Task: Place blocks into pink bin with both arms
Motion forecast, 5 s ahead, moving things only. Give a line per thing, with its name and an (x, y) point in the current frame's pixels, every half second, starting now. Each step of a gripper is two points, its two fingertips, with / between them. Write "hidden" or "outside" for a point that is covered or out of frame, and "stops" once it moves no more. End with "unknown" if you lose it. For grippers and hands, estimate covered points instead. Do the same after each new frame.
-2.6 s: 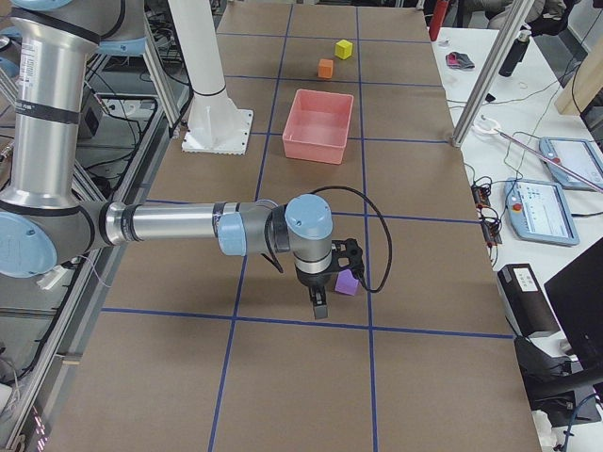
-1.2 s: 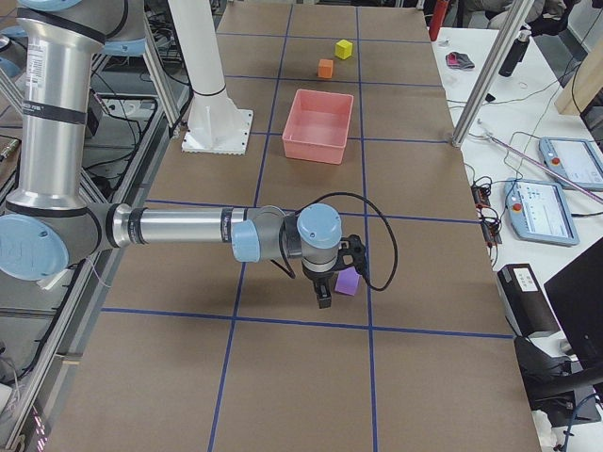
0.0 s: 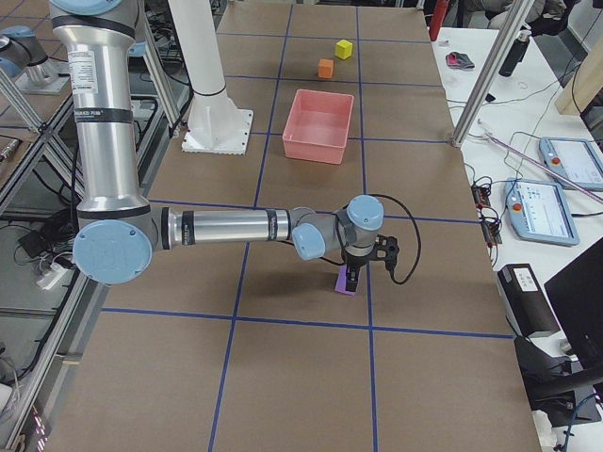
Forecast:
purple block: (348, 281) (348, 281) (348, 281) (349, 274) (354, 242) (349, 192) (336, 147) (321, 134) (309, 127) (305, 131) (300, 136)
robot's left gripper: outside outside outside outside/(341, 8) (340, 16)/(339, 24) (343, 24)/(338, 33) (342, 29)/(335, 36) (344, 31)/(335, 38) (348, 34)/(340, 41) (351, 37)/(343, 44) (349, 41)/(342, 48)
robot's right gripper: (351, 260)/(349, 287) (351, 265)/(348, 291) (348, 264)/(346, 289) (348, 266)/(346, 283) (354, 234)/(352, 249) (356, 179)/(351, 193) (338, 133)/(332, 145) (321, 117)/(315, 128) (307, 117)/(302, 128) (302, 119)/(297, 130) (303, 113)/(296, 130)

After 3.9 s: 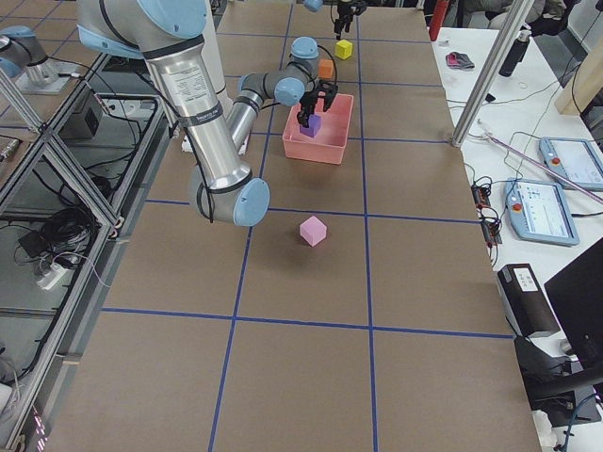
purple block: (310, 125) (306, 130) (302, 134) stops
yellow block: (343, 49) (343, 49) (343, 49) (343, 49) (344, 47) (347, 43) (346, 46) (334, 73) (329, 87) (322, 93) (316, 100)
robot's left gripper: (346, 32)/(338, 40) (351, 36)/(343, 44) (350, 40)/(342, 47) (348, 42)/(341, 49) (345, 46)/(340, 51) (345, 42)/(342, 46) (348, 40)/(346, 45) (334, 68)/(334, 74) (329, 82)/(329, 88) (322, 90)/(322, 97) (316, 95)/(316, 103)
robot's right gripper: (311, 116)/(306, 127) (303, 119)/(298, 129) (303, 115)/(296, 131) (310, 113)/(302, 130) (334, 124)/(324, 142) (339, 159)/(332, 179) (331, 196)/(328, 217) (320, 217)/(325, 240) (318, 214)/(323, 237) (311, 204)/(318, 225) (309, 207)/(324, 225)

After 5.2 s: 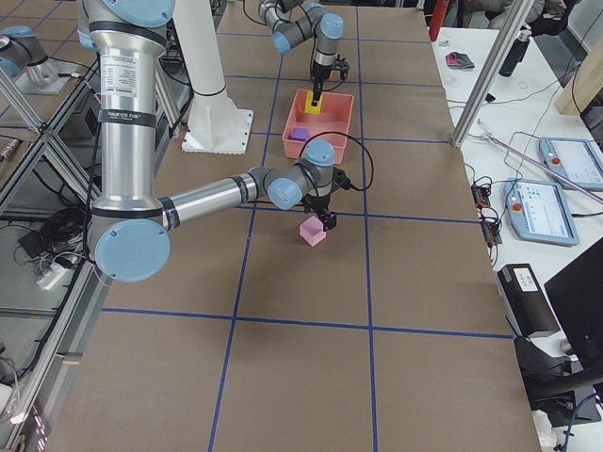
pink block: (313, 231) (313, 231) (313, 231) (315, 227) (320, 220) (329, 201) (342, 162) (331, 144) (321, 126) (319, 126) (319, 132)
yellow block: (313, 103) (312, 105) (311, 106) (310, 109) (308, 113) stops
robot's left gripper: (314, 98)/(314, 105) (313, 99)/(312, 107) (312, 100)/(311, 108) (313, 102)/(312, 110) (318, 93)/(317, 105) (326, 67)/(324, 78) (336, 39)/(332, 50) (337, 33)/(332, 43) (336, 38)/(332, 48) (331, 54)/(327, 64) (331, 58)/(327, 68)
robot's right gripper: (308, 212)/(325, 229) (303, 219)/(321, 234) (301, 223)/(319, 238) (302, 225)/(318, 238) (304, 226)/(316, 236) (322, 197)/(331, 208) (338, 145)/(342, 156) (324, 117)/(326, 128) (316, 117)/(317, 126) (317, 120)/(318, 129) (317, 122)/(318, 131)

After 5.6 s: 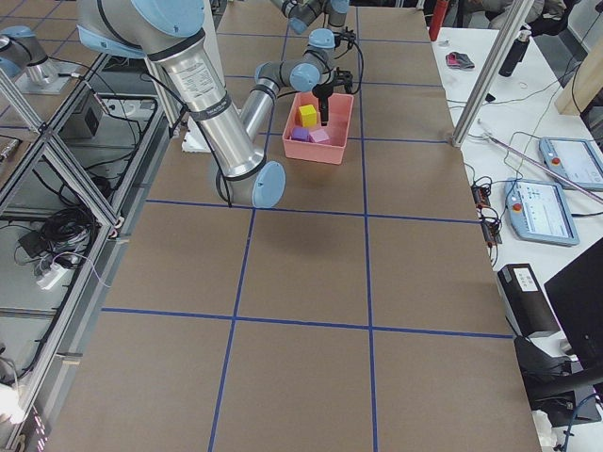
orange block: hidden hidden (326, 66) hidden hidden hidden hidden hidden hidden hidden (329, 123)
robot's left gripper: (329, 60)/(326, 70) (328, 63)/(325, 71) (325, 64)/(323, 69) (337, 63)/(336, 68) (343, 88)/(343, 94) (334, 105)/(334, 112) (331, 110)/(331, 117) (332, 100)/(332, 111) (339, 61)/(339, 70) (352, 12)/(348, 20) outside
robot's right gripper: (322, 109)/(324, 125) (336, 115)/(337, 135) (337, 141)/(341, 161) (338, 159)/(343, 178) (339, 161)/(345, 180) (339, 161)/(345, 180) (339, 161)/(344, 181) (340, 161)/(345, 181) (348, 172)/(350, 195) (356, 216)/(358, 243) (358, 255)/(359, 286)

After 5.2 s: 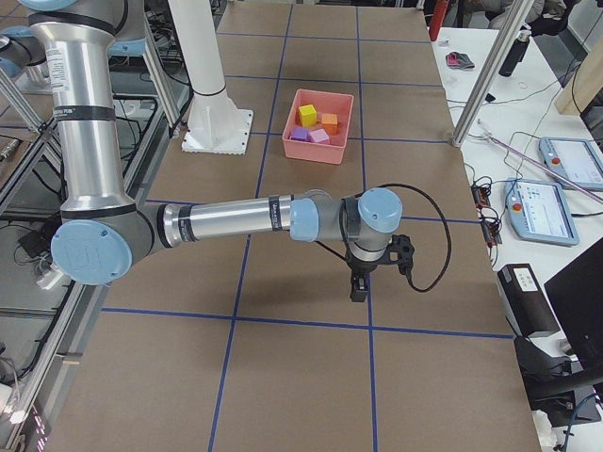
robot's left gripper: outside outside outside outside outside outside outside outside/(336, 2) outside/(342, 0) outside outside

